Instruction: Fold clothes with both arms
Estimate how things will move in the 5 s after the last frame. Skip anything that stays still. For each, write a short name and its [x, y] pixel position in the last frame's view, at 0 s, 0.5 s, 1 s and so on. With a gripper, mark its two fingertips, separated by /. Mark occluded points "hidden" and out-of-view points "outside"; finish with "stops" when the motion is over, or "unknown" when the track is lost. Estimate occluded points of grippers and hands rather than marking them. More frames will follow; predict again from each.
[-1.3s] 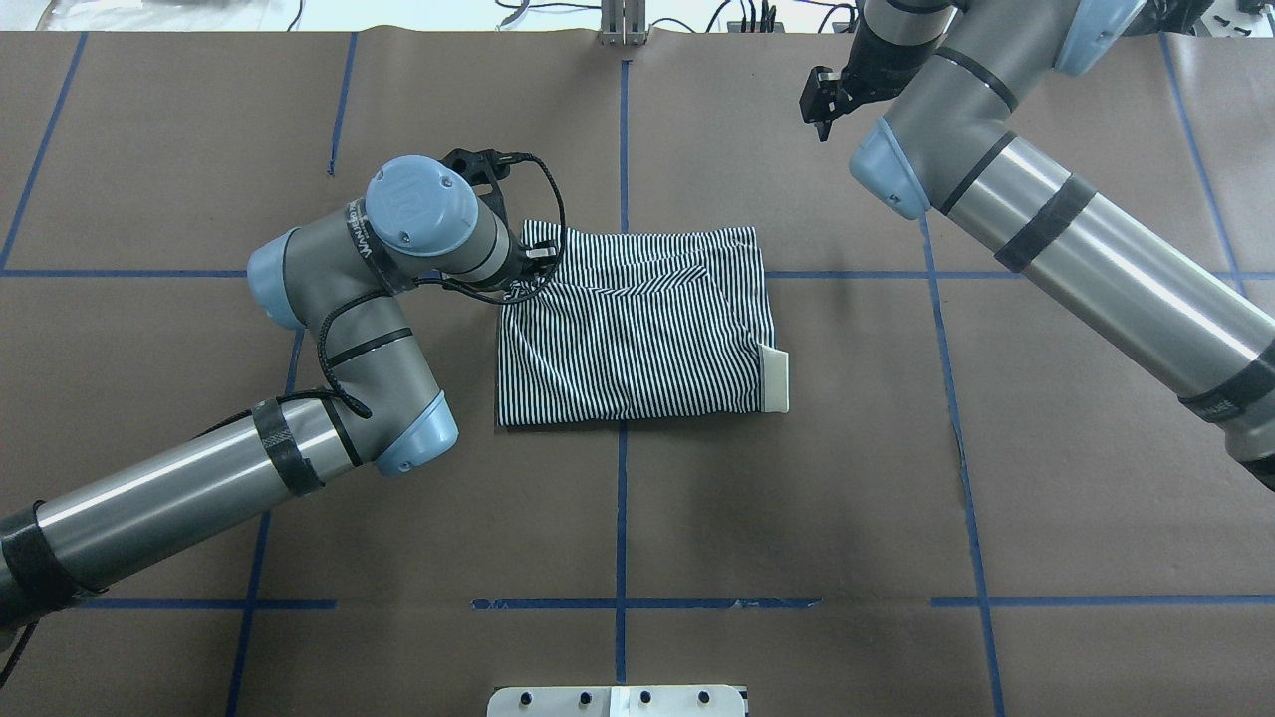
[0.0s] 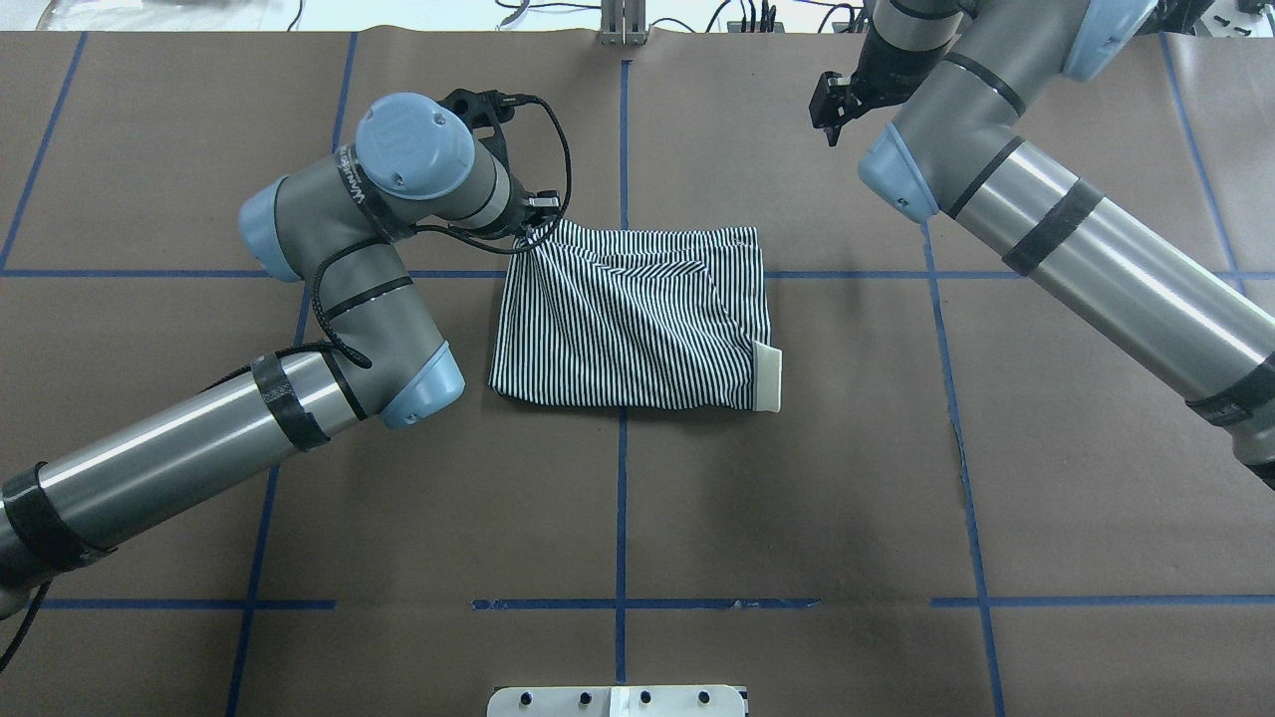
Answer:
striped shirt with white collar: [630, 319] [616, 301] stops
robot's left gripper: [525, 230]/[527, 229] [502, 210]/[514, 207] [470, 192]/[531, 180] [426, 171]/[497, 157] [369, 143]/[444, 132] [321, 149]/[398, 143] stops
robot's right gripper: [832, 141]/[906, 129] [837, 142]/[910, 131] [826, 139]/[899, 130] [786, 151]/[857, 148] [695, 200]/[764, 206] [653, 233]/[716, 236] [658, 256]/[702, 256] [661, 264]/[700, 264] [680, 266]/[681, 266] [699, 234]/[700, 234] [698, 222]/[719, 220]

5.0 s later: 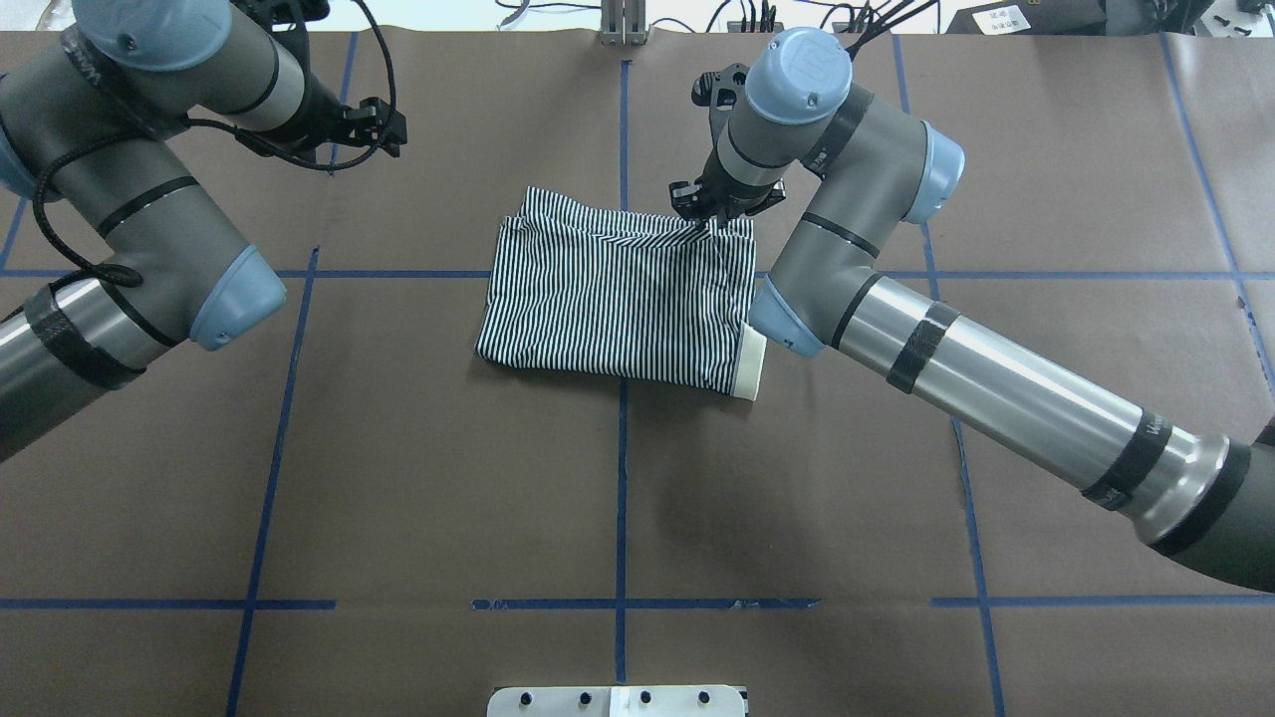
robot's left gripper: [318, 156]/[395, 150] [287, 128]/[365, 123] [71, 107]/[155, 118] outside outside outside outside outside outside outside outside
robot's right gripper: [702, 222]/[715, 221] [738, 182]/[800, 180] [1022, 130]/[1095, 120] outside outside outside outside stops

